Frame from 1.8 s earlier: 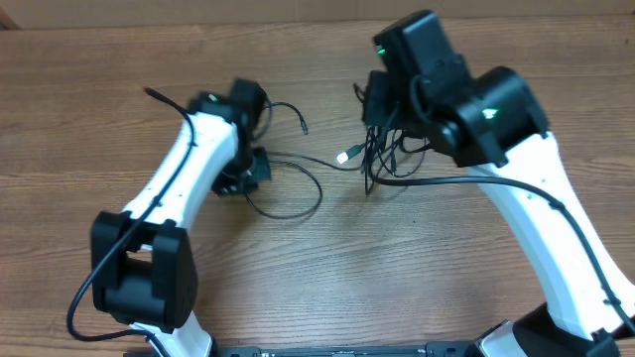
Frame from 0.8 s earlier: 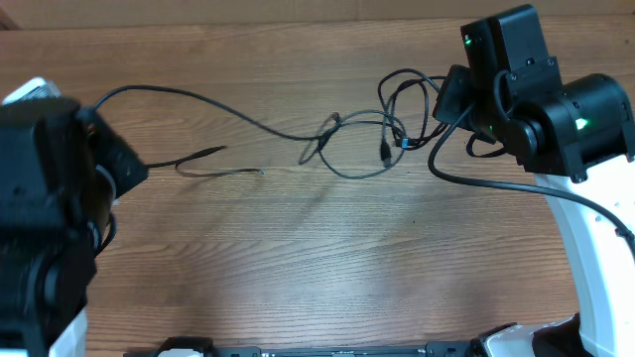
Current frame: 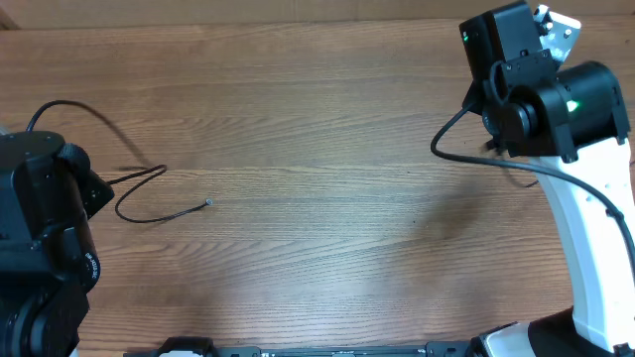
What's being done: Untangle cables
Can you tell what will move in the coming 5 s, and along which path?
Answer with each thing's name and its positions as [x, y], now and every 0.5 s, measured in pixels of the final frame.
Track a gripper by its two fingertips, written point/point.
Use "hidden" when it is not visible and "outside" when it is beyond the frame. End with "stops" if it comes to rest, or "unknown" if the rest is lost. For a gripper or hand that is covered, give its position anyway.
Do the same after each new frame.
long black cable with small silver plugs: [109, 167] [181, 159] [253, 164] [257, 168] [266, 171] [266, 175] [266, 178] [266, 178] [260, 167] [218, 128] [190, 96]
thick black cable with large USB plug: [506, 144] [422, 124] [435, 139] [422, 140] [416, 147] [413, 151] [411, 150] [406, 150] [402, 153] stops
thin black cable: [518, 164] [405, 144] [443, 164] [417, 159] [423, 161] [423, 165] [420, 164] [416, 164] [413, 165] stops
robot's left gripper: [45, 171]/[45, 171] [146, 138]/[147, 138] [220, 136]/[220, 136] [190, 151]/[219, 144] [165, 153]/[219, 137] [104, 138]/[153, 104] [206, 140]/[253, 131] [197, 149]/[247, 144] [228, 156]/[247, 155] [190, 48]/[190, 48] [172, 15]/[172, 14]
robot's right gripper: [511, 93]/[511, 93] [470, 99]/[470, 99] [460, 105]/[460, 105] [457, 109]/[457, 109] [444, 114]/[444, 114] [437, 119]/[437, 119] [434, 115]/[434, 115] [426, 119]/[426, 119] [424, 118]/[424, 118] [424, 124]/[424, 124] [423, 123]/[423, 123]

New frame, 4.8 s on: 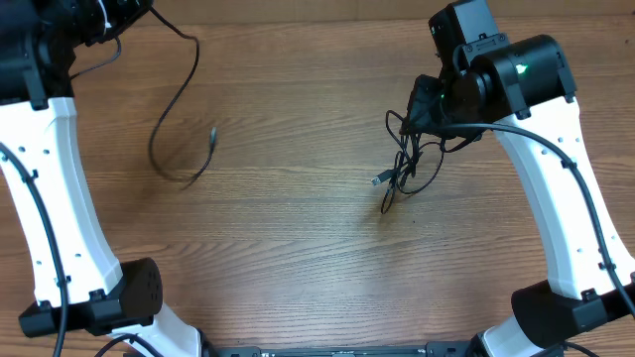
long black cable with small silver plugs: [171, 94] [220, 99] [239, 79] stops
thick black cable with large USB plug: [402, 157] [402, 157] [399, 157] [393, 159] [378, 160] [339, 167] [343, 168] [343, 168] [333, 163] [324, 158] [322, 154]
thin black cable: [413, 168] [413, 168] [411, 168] [404, 170] [391, 171] [347, 173] [354, 174] [354, 174] [344, 169] [337, 163] [336, 159]
robot's left gripper: outside [186, 67]/[187, 66] [159, 93]/[208, 72] [163, 57]/[217, 36] [212, 93]/[262, 82] [238, 105]/[296, 103] [258, 116]/[305, 115] [272, 132]/[317, 108] [283, 122]/[313, 93] [292, 120]/[315, 97] [298, 122]/[316, 104]
robot's right gripper: [424, 124]/[424, 124] [423, 124]/[423, 124] [418, 123]/[418, 123] [413, 124]/[413, 124] [396, 122]/[396, 123] [359, 132]/[359, 132] [357, 131]/[357, 131] [357, 131]/[357, 131] [353, 129]/[353, 129] [338, 130]/[338, 130] [331, 120]/[331, 120]

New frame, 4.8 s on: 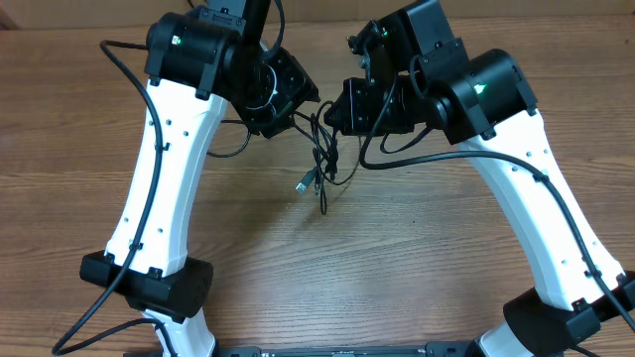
thick black cable with large USB plug: [320, 155] [325, 153] [327, 146] [314, 138] [308, 134] [305, 135] [298, 144] [248, 172] [228, 169] [244, 144] [256, 152]
thin black cable: [334, 160] [337, 159] [338, 154] [323, 148] [312, 153] [299, 155] [287, 163] [246, 177] [231, 160] [248, 132] [254, 154]
robot's left gripper: [296, 121]/[318, 99] [304, 120]/[315, 110] [304, 113]/[304, 113] [267, 119]/[268, 119] [250, 115]/[250, 115] [232, 113]/[233, 113] [208, 120]/[209, 120] [148, 142]/[149, 142] [189, 101]/[189, 101] [213, 81]/[213, 81] [230, 92]/[231, 91]
robot's right gripper: [332, 121]/[332, 121] [339, 120]/[339, 120] [347, 120]/[347, 120] [370, 125]/[370, 125] [406, 124]/[406, 124] [422, 132]/[422, 132] [458, 135]/[458, 135] [494, 130]/[507, 138] [422, 117]/[462, 133] [353, 145]/[382, 140] [300, 192]/[321, 164]

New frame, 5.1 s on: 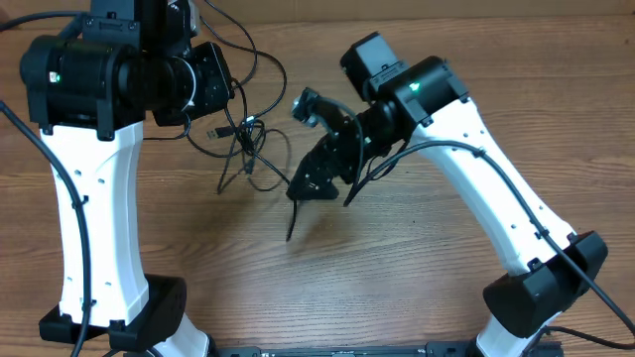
thick black cable with large USB plug: [258, 154] [264, 157] [261, 157] [259, 156] [262, 156] [276, 155] [261, 166] [228, 187] [218, 203] stops
thin black cable: [255, 159] [254, 156] [252, 152] [252, 150] [254, 144] [270, 144] [262, 159] [237, 177] [243, 184] stops
robot's left gripper: [229, 92]/[230, 91] [234, 93]/[235, 92] [235, 93]/[237, 92] [235, 93]/[237, 92] [236, 93]/[238, 92] [220, 100]/[222, 99] [181, 125]/[183, 124] [190, 123]/[193, 121] [205, 127]/[230, 116] [188, 166]/[229, 149] [171, 200]/[217, 175]
robot's right gripper: [295, 197]/[313, 168] [279, 197]/[289, 175] [278, 176]/[285, 166] [280, 172]/[285, 166] [283, 170]/[283, 170] [306, 160]/[306, 160] [394, 141]/[394, 141] [395, 137]/[407, 140] [366, 139]/[403, 146] [350, 136]/[395, 142] [344, 138]/[391, 144]

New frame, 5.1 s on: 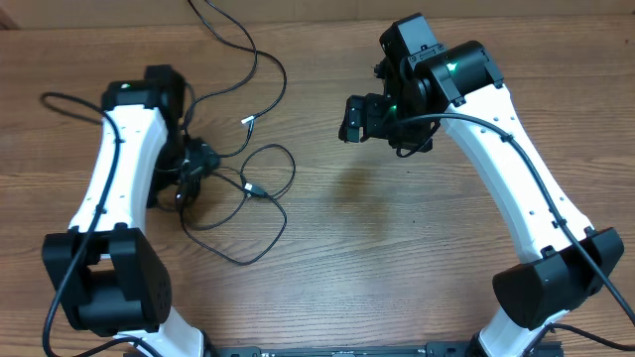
thick black cable with large USB plug: [216, 205] [216, 205] [216, 205] [218, 204] [223, 202] [224, 193] [186, 141] [198, 117] [215, 140] [224, 145] [226, 142]
thin black cable: [243, 185] [243, 185] [243, 185] [243, 185] [243, 185] [242, 185] [207, 160] [238, 134] [251, 161] [253, 169] [258, 167]
robot's left gripper: [160, 205]/[203, 176] [156, 221]/[184, 192] [161, 222]/[179, 201] [166, 222]/[181, 206] [191, 216]/[205, 201] [195, 210]/[195, 210] [171, 123]/[172, 123] [176, 108]/[177, 107] [192, 132]/[193, 132] [211, 126]/[211, 126] [213, 133]/[213, 133]
robot's right gripper: [346, 138]/[393, 144] [347, 149]/[394, 154] [341, 155]/[386, 161] [341, 156]/[386, 161] [340, 155]/[385, 161] [339, 156]/[383, 162] [339, 156]/[383, 162] [337, 157]/[379, 162] [306, 168]/[334, 166] [290, 191]/[315, 179] [293, 190]/[296, 187]

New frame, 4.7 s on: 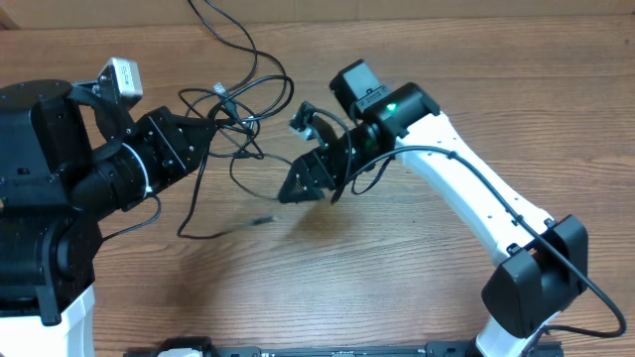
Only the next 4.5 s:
thick black cable with large USB plug: [226, 139] [226, 145] [207, 156] [196, 187] [166, 209] [143, 225] [190, 206] [210, 200] [230, 193] [236, 192]
thin black cable: [253, 164] [261, 169] [263, 179] [262, 183] [257, 202] [255, 224] [260, 210] [263, 211] stops
robot's left gripper: [211, 126]/[212, 126] [213, 135]/[213, 134] [180, 156]/[180, 156] [165, 166]/[166, 166] [120, 196]/[121, 196] [76, 203]/[77, 203] [182, 155]/[182, 155] [244, 140]/[244, 140] [220, 149]/[220, 149] [234, 151]/[234, 151]
robot's right gripper: [286, 200]/[304, 188] [300, 180]/[300, 180] [360, 161]/[360, 161] [394, 164]/[394, 164] [421, 160]/[426, 161] [452, 156]/[455, 157] [355, 148]/[395, 156] [307, 166]/[342, 162] [301, 175]/[325, 168] [297, 177]/[317, 168]

